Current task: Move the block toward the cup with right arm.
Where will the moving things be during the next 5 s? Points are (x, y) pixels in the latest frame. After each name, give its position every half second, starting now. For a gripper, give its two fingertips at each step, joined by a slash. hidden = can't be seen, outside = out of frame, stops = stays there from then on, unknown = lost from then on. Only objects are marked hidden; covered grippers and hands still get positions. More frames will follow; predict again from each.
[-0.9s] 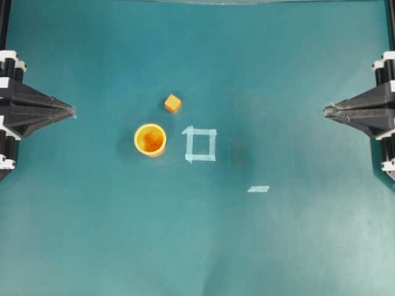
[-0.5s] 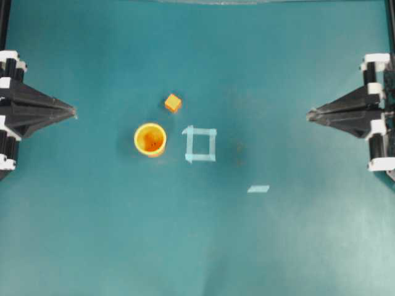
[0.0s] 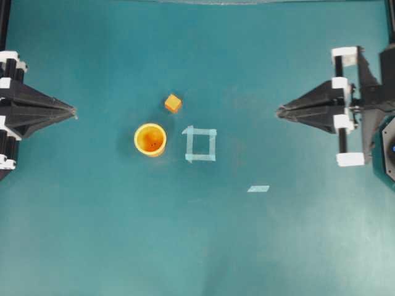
robot's right gripper: (281, 125)/(280, 110) (250, 127)/(249, 111) (221, 147)/(220, 103) (181, 128)/(194, 94) (167, 128)/(188, 95) (168, 131)/(186, 98) (163, 122)/(180, 89) (160, 124)/(175, 91) (158, 122)/(172, 95) (159, 119)/(171, 96) (157, 124)/(172, 93)

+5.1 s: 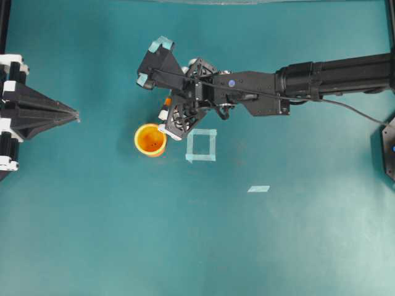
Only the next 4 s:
orange block: (173, 104) (171, 103) (165, 98) (153, 111) (145, 117) (139, 120) (140, 122) stops
robot's right gripper: (159, 124)/(174, 94) (165, 121)/(175, 99) (158, 113)/(170, 88) (146, 136)/(156, 108) (128, 135)/(139, 107) (131, 141)/(142, 112) (134, 141)/(144, 113) (135, 142)/(145, 114) (138, 142)/(148, 114)

